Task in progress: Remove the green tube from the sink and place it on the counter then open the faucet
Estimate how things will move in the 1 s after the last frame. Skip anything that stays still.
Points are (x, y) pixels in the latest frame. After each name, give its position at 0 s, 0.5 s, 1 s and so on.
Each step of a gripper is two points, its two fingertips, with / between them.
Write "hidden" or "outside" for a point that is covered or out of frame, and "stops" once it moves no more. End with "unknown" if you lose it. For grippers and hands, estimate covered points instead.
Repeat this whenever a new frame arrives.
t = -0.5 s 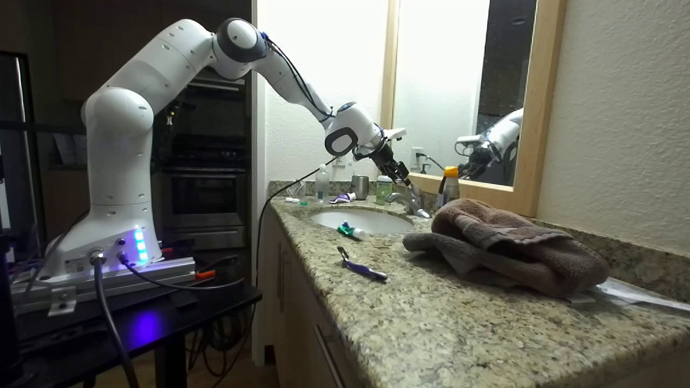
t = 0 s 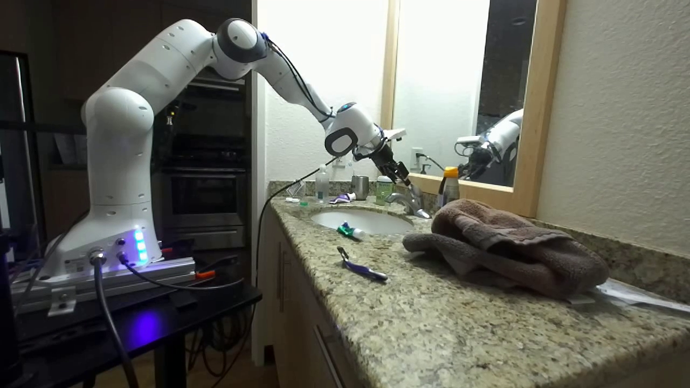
gripper: (396, 183)/(408, 184) (402, 172)/(407, 173) (398, 130)/(400, 130)

